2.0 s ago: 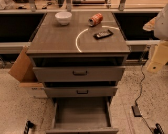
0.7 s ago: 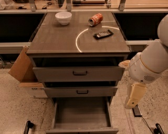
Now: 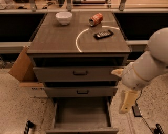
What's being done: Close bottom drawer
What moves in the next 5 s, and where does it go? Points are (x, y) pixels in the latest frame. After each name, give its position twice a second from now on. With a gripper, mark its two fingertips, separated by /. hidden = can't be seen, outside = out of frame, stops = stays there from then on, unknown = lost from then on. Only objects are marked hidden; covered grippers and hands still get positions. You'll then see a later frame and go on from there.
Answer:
robot gripper with yellow fingers: (112, 72)/(122, 112) (100, 86)/(111, 121) (95, 94)/(106, 126) (94, 99)/(104, 130) (92, 108)/(103, 133) (91, 113)/(102, 133) (90, 118)/(101, 133) (91, 124)/(101, 133) (93, 133)/(101, 133) (96, 133)/(101, 133) (98, 133)/(101, 133)

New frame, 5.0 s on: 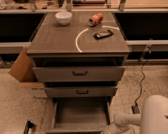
grey drawer with black handle: (82, 116) (82, 116) (82, 116) (82, 114) (82, 112) (82, 110) (82, 106) (82, 106) (82, 106) (82, 105) (82, 103)
robot gripper with yellow fingers: (98, 133)/(101, 133) (98, 133)/(100, 133) (97, 133)/(99, 133) (97, 133)/(98, 133) (97, 132)/(98, 133) (98, 131)/(99, 132) (98, 123)/(99, 125) (98, 122)/(99, 123) (97, 117)/(98, 119) (96, 114)/(97, 116) (95, 110)/(96, 112)

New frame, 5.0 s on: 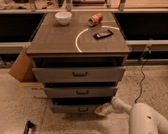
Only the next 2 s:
robot gripper with yellow fingers: (95, 110)/(96, 112) (95, 109)/(96, 110) (95, 106)/(96, 108) (94, 106)/(95, 107) (94, 107)/(95, 109)

